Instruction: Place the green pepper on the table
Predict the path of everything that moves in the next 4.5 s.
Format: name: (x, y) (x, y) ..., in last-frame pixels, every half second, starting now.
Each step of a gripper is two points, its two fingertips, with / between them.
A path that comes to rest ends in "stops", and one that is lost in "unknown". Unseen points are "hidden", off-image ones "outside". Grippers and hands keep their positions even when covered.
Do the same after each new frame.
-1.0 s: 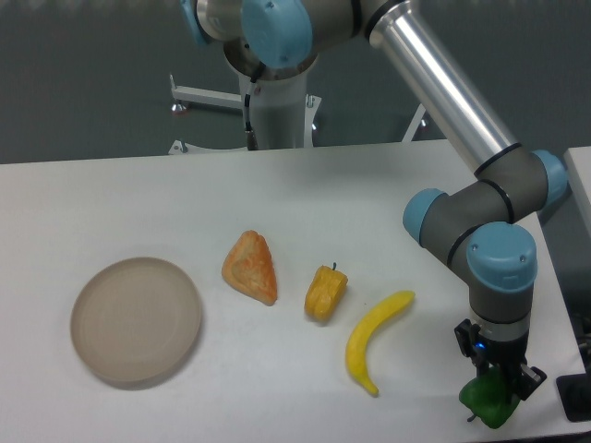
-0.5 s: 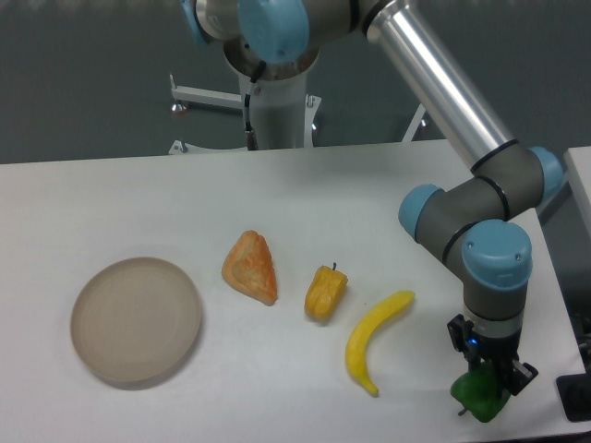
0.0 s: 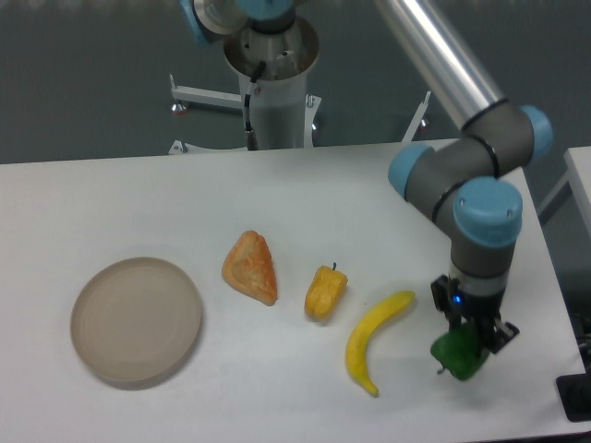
green pepper: (459, 353) (438, 281) (403, 249) (385, 235) (381, 234) stops
gripper: (475, 350)/(457, 336) (454, 280)/(439, 266) (420, 242)/(407, 229) (397, 232)/(383, 221) (396, 232)/(381, 220) (395, 234)/(377, 220) (396, 235)/(376, 220) (399, 236)/(375, 218) (410, 238)/(375, 211) (460, 234)/(418, 207)

